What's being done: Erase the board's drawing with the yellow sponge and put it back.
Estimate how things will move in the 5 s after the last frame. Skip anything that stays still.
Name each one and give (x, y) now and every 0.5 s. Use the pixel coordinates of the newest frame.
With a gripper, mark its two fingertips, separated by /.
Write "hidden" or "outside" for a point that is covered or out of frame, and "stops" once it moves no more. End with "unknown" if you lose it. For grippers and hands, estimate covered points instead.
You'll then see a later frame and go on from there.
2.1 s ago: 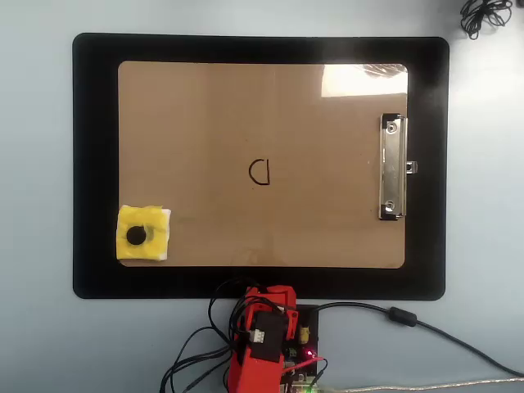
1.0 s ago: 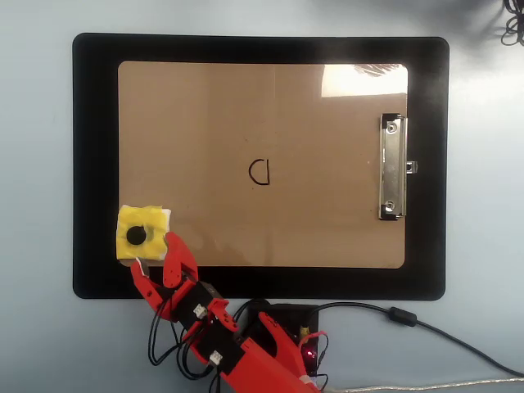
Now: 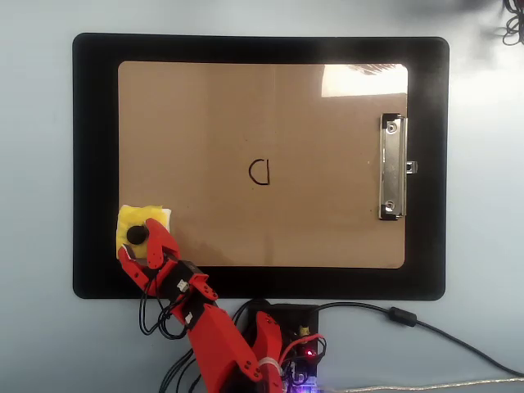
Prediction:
yellow sponge with black knob: (143, 233) (145, 232) (168, 230) (215, 222) (252, 201) (265, 202) (263, 211) (260, 218) (250, 193) (249, 202) (251, 180)
red robot gripper: (123, 246)/(147, 220) (124, 238)/(143, 216) (151, 229)/(169, 215) (198, 214)/(222, 206) (238, 190)/(261, 188) (253, 190)/(275, 189) (251, 200)/(273, 199) (248, 207)/(270, 205) (238, 181)/(259, 179) (238, 191)/(260, 188) (239, 168)/(261, 167)

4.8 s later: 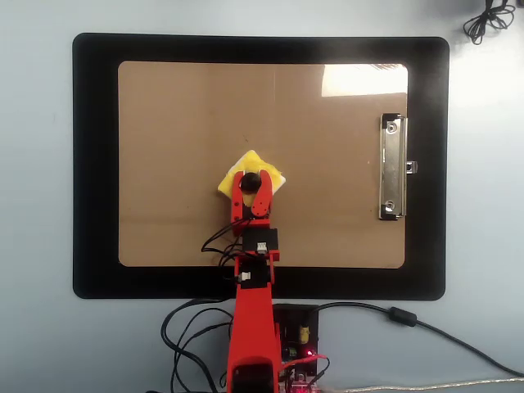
yellow sponge with black knob: (251, 184) (250, 174) (252, 223) (269, 196) (268, 193) (267, 217) (267, 205) (250, 204) (205, 217) (160, 230) (141, 234)
red robot gripper: (240, 172)/(262, 170) (238, 163)/(260, 161) (240, 212)/(262, 210) (258, 184)/(280, 185) (256, 180)/(278, 180) (256, 205)/(278, 205) (257, 193)/(278, 194) (238, 193)/(258, 191) (190, 212)/(208, 203) (141, 230)/(157, 214) (110, 237)/(133, 212)

